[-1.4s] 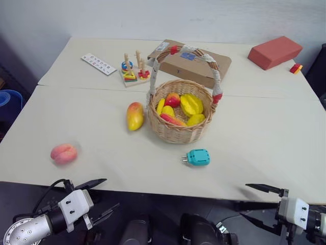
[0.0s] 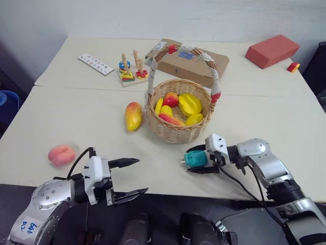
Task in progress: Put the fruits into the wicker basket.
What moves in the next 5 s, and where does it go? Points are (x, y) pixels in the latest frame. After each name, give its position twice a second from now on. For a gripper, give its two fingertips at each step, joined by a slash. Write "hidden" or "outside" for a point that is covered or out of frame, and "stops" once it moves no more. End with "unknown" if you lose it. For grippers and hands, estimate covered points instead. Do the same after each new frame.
teal plug adapter: (195, 159) (273, 143) (292, 140) (283, 143) (282, 143) (281, 142) (280, 142) (277, 139) (275, 138) hidden hidden
pink peach: (62, 155) (64, 154) (58, 158) (58, 158) (55, 161) (53, 165) (85, 149) (136, 124) (168, 111) stops
yellow-red mango: (133, 116) (135, 116) (129, 117) (129, 117) (127, 118) (125, 119) (125, 118) (123, 118) (122, 119) (124, 119) (126, 119)
wicker basket: (180, 104) (182, 104) (175, 104) (175, 104) (174, 104) (172, 105) stops
left gripper: (140, 160)/(149, 188) (152, 160)/(161, 189) (153, 158)/(160, 187) (53, 162)/(77, 176) (51, 159)/(72, 171) (49, 156)/(67, 167) (79, 138)/(95, 152) (126, 105)/(140, 124) (140, 91)/(152, 110) (132, 103)/(142, 114) (124, 115)/(133, 118)
right gripper: (186, 152)/(187, 170) (265, 136)/(255, 148) (283, 132)/(270, 138) (232, 131)/(219, 154) (214, 141)/(205, 168) (196, 151)/(190, 183) (203, 141)/(192, 170) (220, 126)/(202, 149) (228, 115)/(206, 136) (219, 110)/(200, 136) (209, 104)/(193, 137)

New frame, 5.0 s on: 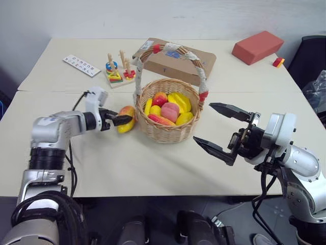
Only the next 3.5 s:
pink peach: (170, 112) (171, 111) (171, 111) (171, 111) (171, 111) (196, 107) (229, 107) (237, 108)
yellow-red mango: (126, 119) (112, 114) (139, 102) (161, 101) (153, 99) (181, 88) (224, 86) (234, 88)
wicker basket: (170, 104) (171, 103) (171, 103) (170, 103) (171, 103) (199, 96) (235, 98) (244, 100)
left gripper: (124, 115)/(133, 118) (111, 113)/(121, 123) (136, 100)/(146, 113) (143, 97)/(154, 115) (122, 111)/(128, 137) (127, 118)/(133, 143) (131, 114)/(137, 138) (105, 143)/(115, 164)
right gripper: (209, 104)/(193, 137) (212, 103)/(195, 135) (217, 105)/(199, 134) (219, 103)/(204, 124) (197, 95)/(192, 107) (225, 95)/(221, 100) (260, 100)/(249, 104) (273, 126)/(258, 146)

